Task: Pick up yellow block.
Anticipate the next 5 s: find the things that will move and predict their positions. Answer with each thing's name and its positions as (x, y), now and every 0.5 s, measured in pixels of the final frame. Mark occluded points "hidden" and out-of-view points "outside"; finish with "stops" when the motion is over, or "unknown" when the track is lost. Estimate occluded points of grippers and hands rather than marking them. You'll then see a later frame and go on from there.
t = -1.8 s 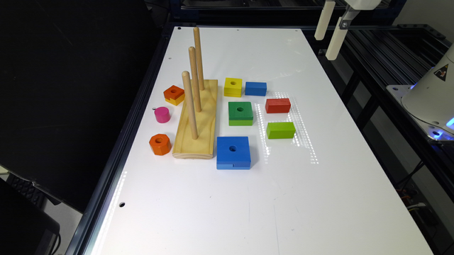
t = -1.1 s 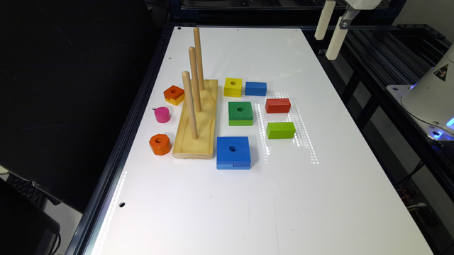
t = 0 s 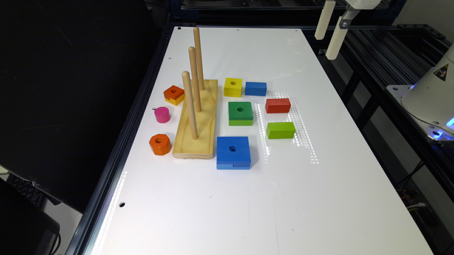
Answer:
gripper: (325, 44) (324, 41) (311, 38) (305, 36) (288, 35) (287, 33) (272, 30) (260, 30) (252, 31) (251, 39) (248, 40)

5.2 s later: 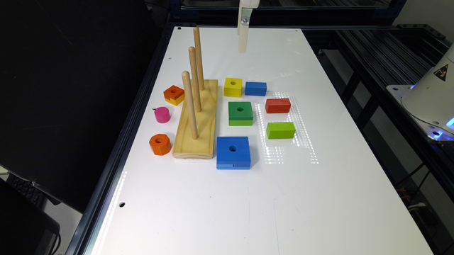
gripper: (246, 40) (243, 52) (242, 61) (242, 66) (242, 67) (239, 68) (238, 74) (238, 78) (237, 82) (237, 85) (236, 87)

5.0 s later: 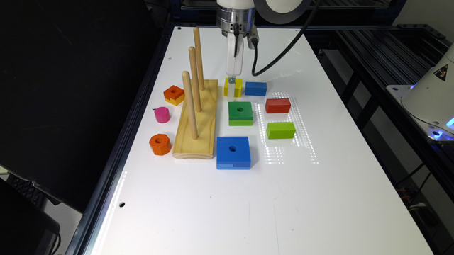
yellow square block with hole: (233, 87) (233, 87) (234, 88) (234, 88) (234, 88) (234, 85) (233, 81) (234, 74) (234, 61) (236, 47) (240, 27)
gripper: (236, 87) (236, 87) (236, 87) (236, 87) (236, 87) (236, 87) (235, 84) (235, 77) (236, 64) (238, 51) (240, 32)

